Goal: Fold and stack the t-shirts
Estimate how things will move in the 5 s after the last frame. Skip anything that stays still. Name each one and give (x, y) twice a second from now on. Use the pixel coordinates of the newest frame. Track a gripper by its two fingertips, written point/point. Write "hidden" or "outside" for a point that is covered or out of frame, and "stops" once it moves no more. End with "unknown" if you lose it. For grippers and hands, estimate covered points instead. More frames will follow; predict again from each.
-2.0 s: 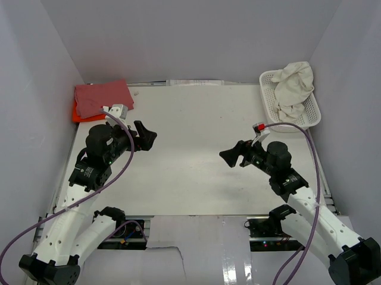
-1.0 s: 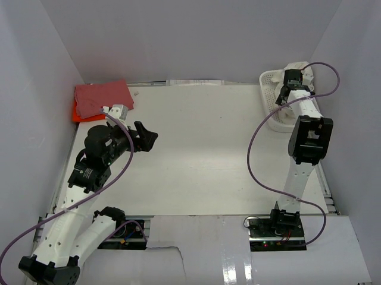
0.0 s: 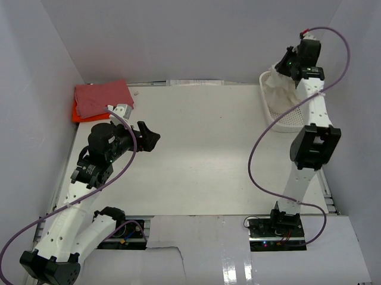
white t-shirt: (285, 88) (213, 136) (195, 159) (186, 179) (186, 179) (187, 178) (190, 169) (191, 159) stops
robot's left gripper: (142, 132)/(159, 135) (142, 132)/(159, 135) (141, 132)/(159, 134) (135, 134)/(153, 133) (146, 139)/(162, 138) (145, 138)/(161, 137) (144, 138)/(160, 137) (142, 138)/(159, 137) (142, 139)/(159, 138) (128, 142)/(146, 137) (120, 143)/(137, 135)
robot's right gripper: (277, 66)/(277, 66) (245, 93)/(247, 91) (209, 138)/(224, 131) (218, 181)/(236, 174) (227, 158)/(247, 156) (209, 147)/(218, 145) (219, 116)/(219, 116) (185, 184)/(191, 180) (187, 157)/(202, 151) (177, 159)/(192, 149) (175, 160)/(190, 146)

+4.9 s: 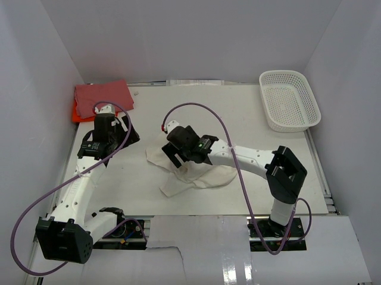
robot's right gripper: (177, 158)/(192, 146) (170, 160)/(181, 147) (178, 157)/(181, 154) (175, 161)/(185, 149) (178, 158)/(180, 155) (194, 152)/(194, 152) (244, 183)/(244, 183) (225, 163)/(241, 160) (238, 153)/(248, 155) (234, 150)/(242, 153) (236, 157)/(240, 159)

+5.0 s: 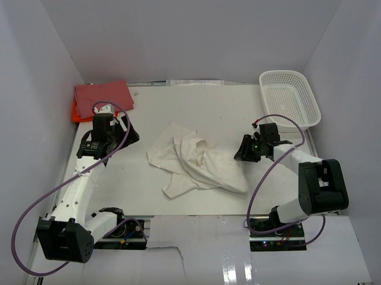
white t-shirt: (193, 163) (195, 162) (199, 160) (211, 151) (209, 166) (209, 168) (210, 168) (198, 154) (194, 161) (193, 166) (193, 166)
robot's left gripper: (120, 143)/(137, 135) (120, 143)/(137, 135) (123, 144)/(139, 137) (151, 120)/(167, 116) (173, 104)/(188, 100) (190, 127)/(203, 126) (188, 135)/(193, 135) (156, 117)/(156, 117) (140, 148)/(141, 147) (123, 147)/(139, 138) (125, 156)/(140, 148)
robot's right gripper: (235, 157)/(241, 158) (238, 155)/(238, 155) (241, 129)/(241, 129) (283, 105)/(283, 105) (254, 176)/(254, 176) (256, 190)/(256, 190) (255, 189)/(255, 189) (250, 171)/(250, 171) (252, 189)/(252, 189) (252, 183)/(252, 183) (251, 181)/(251, 181)

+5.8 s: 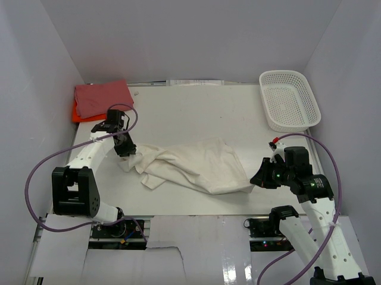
white t-shirt: (193, 166) (188, 161) (182, 154) stops
robot's left gripper: (130, 154)/(134, 153) (123, 126)/(123, 126) (99, 114)/(99, 114) (98, 159)/(109, 144) (121, 148)/(137, 141) (132, 163)/(148, 159) (140, 165)/(152, 161) (144, 166)/(152, 164) (147, 165)/(149, 164) (146, 165)/(148, 164) (144, 167)/(149, 165)
robot's right gripper: (251, 181)/(251, 181) (249, 173)/(249, 173) (271, 106)/(271, 106) (254, 180)/(254, 180) (253, 174)/(253, 174) stops

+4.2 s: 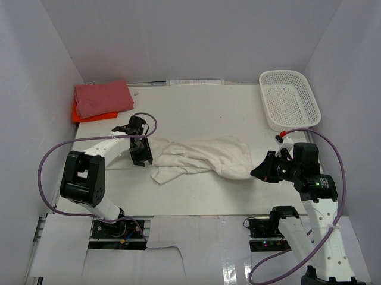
white t-shirt: (183, 158) (183, 158) (179, 157) (175, 155) (169, 151) (171, 145) (178, 129) (196, 129) (214, 148) (200, 157) (188, 161)
robot's left gripper: (145, 165)/(152, 163) (145, 166)/(148, 166) (147, 165)/(147, 165) (147, 159)/(147, 159) (129, 109)/(129, 109) (125, 106)/(125, 106) (122, 83)/(122, 83) (111, 93)/(111, 93) (98, 91)/(98, 91) (83, 97)/(83, 97) (69, 104)/(69, 104)
robot's right gripper: (251, 172)/(251, 172) (251, 172)/(251, 172) (251, 172)/(251, 172) (250, 172)/(250, 172) (248, 155)/(248, 155) (250, 131)/(250, 131) (250, 79)/(250, 79) (279, 79)/(279, 79) (292, 96)/(292, 96) (325, 138)/(325, 138) (368, 202)/(368, 202)

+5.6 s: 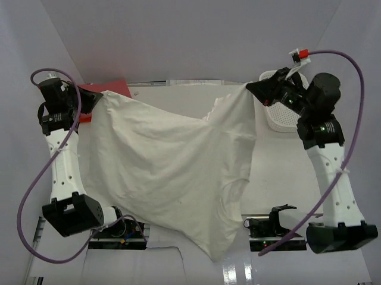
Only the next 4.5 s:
white t-shirt: (174, 166) (190, 106) (199, 125) (210, 145) (212, 152) (212, 111) (210, 115) (206, 151) (205, 162) (204, 161)
robot's left gripper: (101, 94)/(101, 94) (111, 60)/(111, 60) (138, 149)/(138, 149) (122, 108)/(122, 108) (124, 109)/(124, 109) (125, 37)/(125, 37) (124, 72)/(124, 72) (138, 139)/(138, 139) (145, 181)/(145, 181) (139, 168)/(139, 168)
robot's right gripper: (247, 83)/(247, 83) (242, 31)/(242, 31) (225, 172)/(225, 172) (257, 118)/(257, 118) (251, 108)/(251, 108) (283, 26)/(283, 26) (265, 96)/(265, 96) (248, 152)/(248, 152) (251, 183)/(251, 183) (257, 174)/(257, 174)

